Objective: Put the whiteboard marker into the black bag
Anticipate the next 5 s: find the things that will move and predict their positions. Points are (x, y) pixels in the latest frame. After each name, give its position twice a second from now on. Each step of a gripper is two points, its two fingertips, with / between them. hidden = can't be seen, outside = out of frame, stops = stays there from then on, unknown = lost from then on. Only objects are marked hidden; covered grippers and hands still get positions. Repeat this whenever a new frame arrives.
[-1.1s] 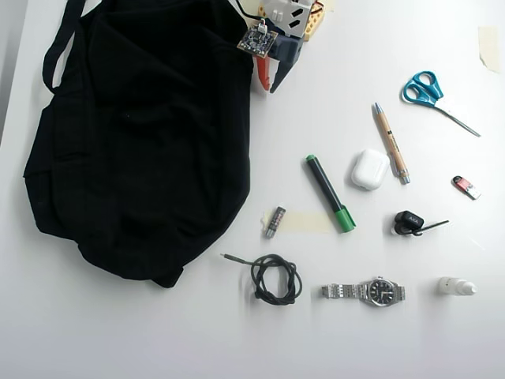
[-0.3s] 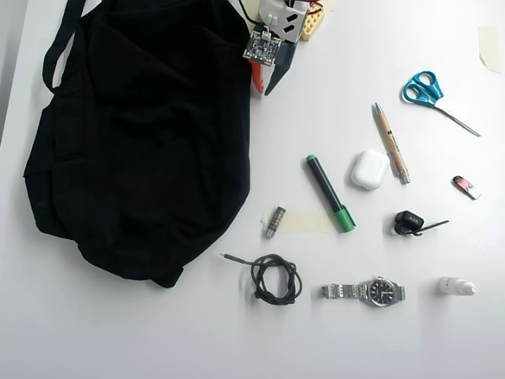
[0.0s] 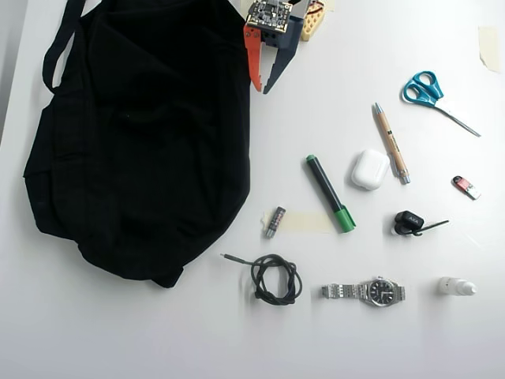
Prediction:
green and black whiteboard marker: (331, 194) (331, 194) (331, 194) (331, 194) (331, 194) (331, 194) (341, 189) hidden (167, 104) (124, 131) (124, 131)
gripper: (255, 94)/(255, 94) (310, 130)/(321, 126) (344, 132)/(354, 125) (345, 177)/(356, 170) (344, 191)/(363, 179) (338, 188)/(356, 177) (337, 188)/(342, 186) (293, 169)/(299, 167) (166, 100)/(172, 103) (249, 79)/(261, 83) (267, 91)/(267, 91)

